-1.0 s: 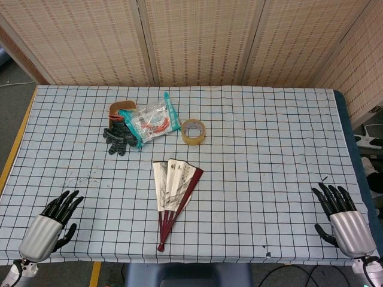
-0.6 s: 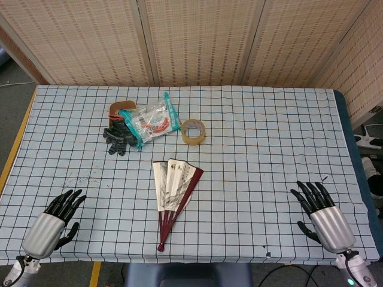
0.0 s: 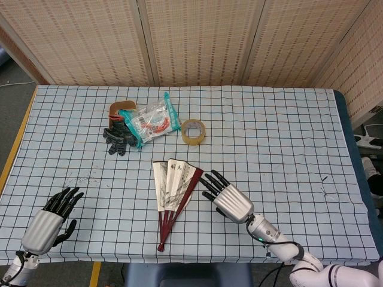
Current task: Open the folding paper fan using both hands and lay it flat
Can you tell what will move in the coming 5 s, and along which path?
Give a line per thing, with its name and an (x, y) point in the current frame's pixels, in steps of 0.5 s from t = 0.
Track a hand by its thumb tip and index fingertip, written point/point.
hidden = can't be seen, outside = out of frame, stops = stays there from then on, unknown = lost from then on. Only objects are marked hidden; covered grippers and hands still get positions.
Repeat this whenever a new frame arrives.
folding paper fan with dark red ribs: (174, 194) (174, 194) (173, 195) (170, 195) (163, 187) (142, 188) (132, 188) (129, 188) (133, 186) (141, 184) (150, 187)
left robot hand: (75, 220)/(83, 193) (74, 218)/(82, 191) (71, 215)/(80, 189) (71, 215)/(81, 190) (82, 217)/(88, 214) (108, 212)/(111, 190) (120, 213)/(115, 193) (127, 204)/(119, 187) (127, 201)/(119, 188) (129, 204)/(118, 195) (120, 214)/(126, 197)
right robot hand: (217, 209)/(202, 193) (197, 207)/(182, 192) (181, 204)/(174, 196) (178, 203)/(171, 192) (170, 188)/(166, 182) (151, 184)/(148, 178) (144, 182)/(141, 177) (142, 180)/(139, 175) (148, 174)/(145, 170) (162, 165)/(159, 160) (182, 168)/(179, 164)

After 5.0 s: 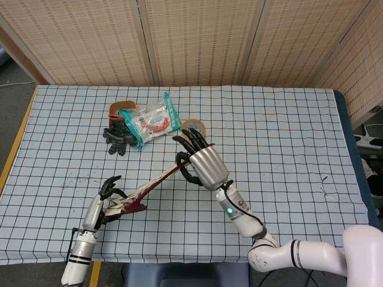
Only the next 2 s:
folding paper fan with dark red ribs: (150, 187) (168, 184) (173, 199) (189, 202) (204, 201)
left robot hand: (120, 214)/(126, 197) (118, 212)/(122, 197) (111, 219)/(118, 187) (107, 221)/(110, 187) (103, 218)/(106, 190)
right robot hand: (182, 168)/(179, 164) (210, 170)/(206, 166) (222, 199)/(216, 192) (237, 217)/(233, 210) (255, 220)/(241, 203)

